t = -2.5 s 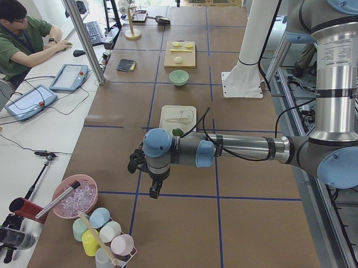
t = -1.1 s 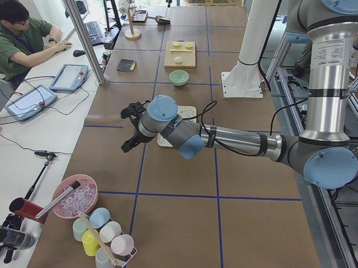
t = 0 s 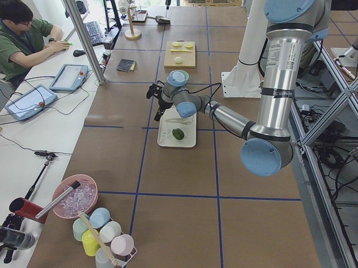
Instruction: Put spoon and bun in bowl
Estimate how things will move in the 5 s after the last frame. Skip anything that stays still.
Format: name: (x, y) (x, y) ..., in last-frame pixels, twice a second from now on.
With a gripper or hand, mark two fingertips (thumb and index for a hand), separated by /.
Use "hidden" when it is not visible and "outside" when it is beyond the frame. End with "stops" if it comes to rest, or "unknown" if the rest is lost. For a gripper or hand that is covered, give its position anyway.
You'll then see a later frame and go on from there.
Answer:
white spoon: (178, 120) (178, 120) (178, 120) (178, 120) (178, 119) (176, 108) (173, 91) (172, 80) (175, 80) stops
hand on the left: (63, 42)/(68, 43) (56, 45)/(56, 46) (49, 47)/(45, 49) (49, 46)/(45, 49) (52, 44)/(48, 47) (54, 42)/(52, 44) (57, 40)/(57, 42) (58, 38)/(61, 40) (59, 36)/(61, 40) stops
hand on the right: (65, 42)/(70, 44) (63, 44)/(68, 46) (62, 45)/(66, 47) (62, 45)/(66, 47) (58, 41)/(62, 42) (56, 39)/(61, 39) stops
robot's left gripper: (156, 120)/(163, 109) (167, 119)/(170, 109) (170, 123)/(173, 112) (171, 124)/(173, 115) (172, 121)/(172, 118) (172, 113)/(172, 111) (168, 92)/(167, 90) (171, 81)/(169, 79) (174, 80)/(173, 77) (175, 80)/(175, 70) (151, 94)/(158, 85)

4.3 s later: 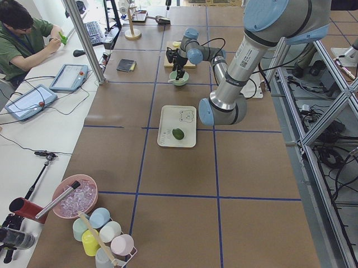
white bun: hidden hidden (178, 60) (178, 60) (178, 60) (178, 60) (178, 60) (178, 62) (178, 65) (178, 68) (179, 72)
robot's left gripper: (177, 80)/(174, 73) (164, 84)/(167, 74) (137, 113)/(148, 103) (135, 170)/(148, 155) (156, 207)/(163, 186) stops
robot's right gripper: (170, 11)/(169, 7) (170, 15)/(168, 11) (172, 17)/(168, 13) (172, 23)/(169, 20) (177, 44)/(175, 39) (181, 61)/(178, 55) (180, 63)/(179, 61) (178, 64)/(178, 63) (177, 67)/(177, 66) (179, 71)/(178, 67) (179, 71)/(178, 63)

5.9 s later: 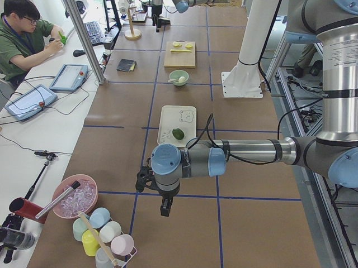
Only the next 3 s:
robot's left gripper: (167, 211)/(173, 189) (165, 202)/(170, 180) (163, 197)/(168, 176) (165, 199)/(169, 178) stops
robot's right gripper: (160, 34)/(156, 28) (165, 14)/(161, 9) (180, 6)/(178, 1) (183, 4)/(182, 0) stops

